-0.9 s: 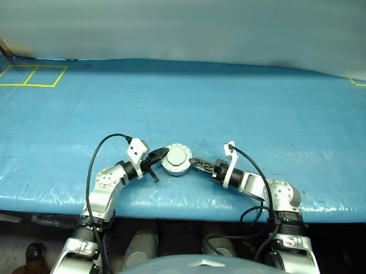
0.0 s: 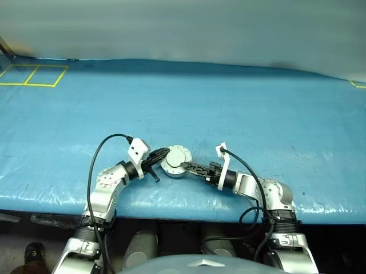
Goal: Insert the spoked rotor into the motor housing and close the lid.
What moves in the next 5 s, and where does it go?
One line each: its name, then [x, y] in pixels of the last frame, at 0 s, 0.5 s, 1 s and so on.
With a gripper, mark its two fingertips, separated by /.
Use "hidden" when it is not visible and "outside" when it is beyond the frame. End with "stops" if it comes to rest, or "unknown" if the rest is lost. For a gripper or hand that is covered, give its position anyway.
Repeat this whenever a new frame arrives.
round silver motor housing: [176, 161] [175, 161] [176, 157] [180, 138] [173, 126] [167, 130] [162, 134] [145, 132] [121, 125] [115, 126] [106, 128]
left gripper: [169, 148]/[170, 150] [167, 149]/[168, 150] [165, 146]/[168, 148] [158, 134]/[170, 138] [161, 132]/[168, 127] [165, 132]/[168, 124] [164, 133]/[167, 123] [146, 129]/[147, 120] [120, 120]/[123, 112] [110, 112]/[125, 110] [127, 115]/[150, 125]
right gripper: [181, 164]/[185, 168] [183, 163]/[186, 167] [185, 158]/[188, 162] [192, 133]/[194, 140] [187, 121]/[190, 129] [181, 124]/[185, 132] [178, 125]/[182, 131] [182, 121]/[184, 124] [184, 119]/[188, 121] [184, 121]/[194, 120] [189, 127]/[202, 120]

